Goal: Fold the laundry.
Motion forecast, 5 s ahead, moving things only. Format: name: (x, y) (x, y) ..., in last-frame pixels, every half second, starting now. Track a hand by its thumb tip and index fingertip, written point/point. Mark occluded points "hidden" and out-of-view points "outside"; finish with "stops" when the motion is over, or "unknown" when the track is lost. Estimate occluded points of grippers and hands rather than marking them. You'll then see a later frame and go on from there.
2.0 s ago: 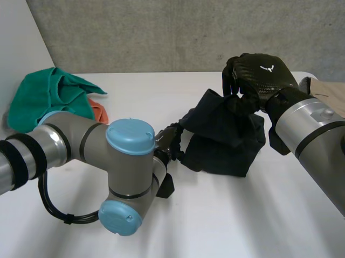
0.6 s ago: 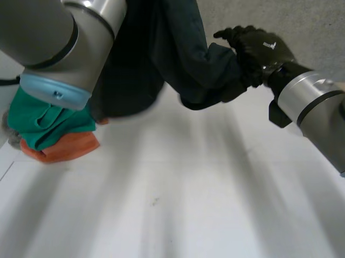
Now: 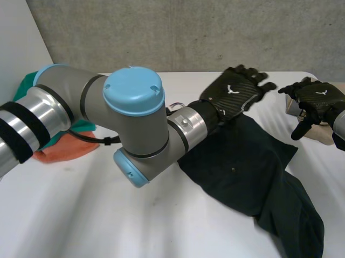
dark navy shorts: (249, 169) (249, 169) (239, 152) (228, 135) (217, 140) (170, 115) (178, 143) (181, 145) (181, 143) (181, 134) (186, 81)
left robot hand: (251, 108)/(275, 86) (202, 132)/(211, 114) (184, 134)/(193, 103) (166, 137)/(174, 92) (181, 127)/(184, 102) (152, 46)/(162, 27) (181, 98)/(194, 70) (155, 129)/(177, 76) (149, 216)/(175, 171) (162, 150)/(171, 123) outside
right robot hand: (294, 137)/(279, 91) (262, 144)/(232, 107) (232, 102)/(210, 74) (201, 60)/(188, 41) (193, 19)/(197, 3) (223, 115)/(217, 97) (245, 140)/(237, 119) (268, 140)/(241, 96) (265, 174)/(242, 146) (245, 137)/(236, 123) outside

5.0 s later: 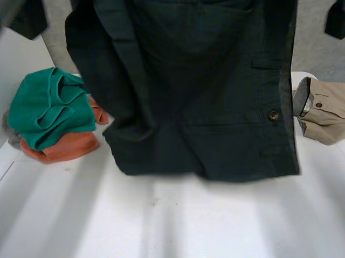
dark navy shorts: (186, 81) (199, 128) (200, 135) (199, 135) (197, 129) (194, 122) (192, 137) (201, 160) (204, 158) (204, 146) (206, 85)
left robot hand: outside (151, 67)/(156, 28) (145, 121)/(163, 74) (160, 211)/(178, 181) (173, 178)/(188, 149) (178, 142)/(187, 126) (157, 125)/(170, 106) (145, 162)/(166, 133) (140, 223)/(161, 181) (155, 232)/(171, 204) outside
right robot hand: outside (244, 69)/(241, 48) (273, 116)/(251, 78) (281, 164)/(262, 147) (264, 163)/(245, 141) (256, 142)/(245, 123) (264, 147)/(250, 132) (253, 158)/(238, 144) (249, 151)/(238, 138) (253, 139)/(242, 125) (263, 62)/(254, 47)

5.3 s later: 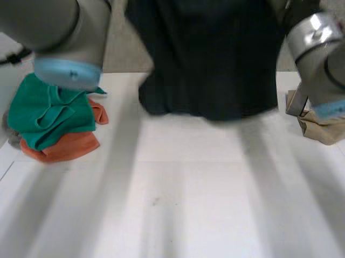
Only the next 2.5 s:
dark navy shorts: (208, 48) (187, 67) (184, 123) (186, 125) (171, 149) (161, 151)
left robot hand: outside (123, 62)/(131, 45) (125, 136)/(133, 110) (121, 135)/(128, 109) (97, 213)/(123, 189) (106, 164)/(122, 146)
right robot hand: (270, 16)/(261, 0) (253, 88)/(241, 68) (242, 160)/(230, 136) (238, 168)/(227, 144) (269, 186)/(246, 161) (243, 196)/(223, 163)

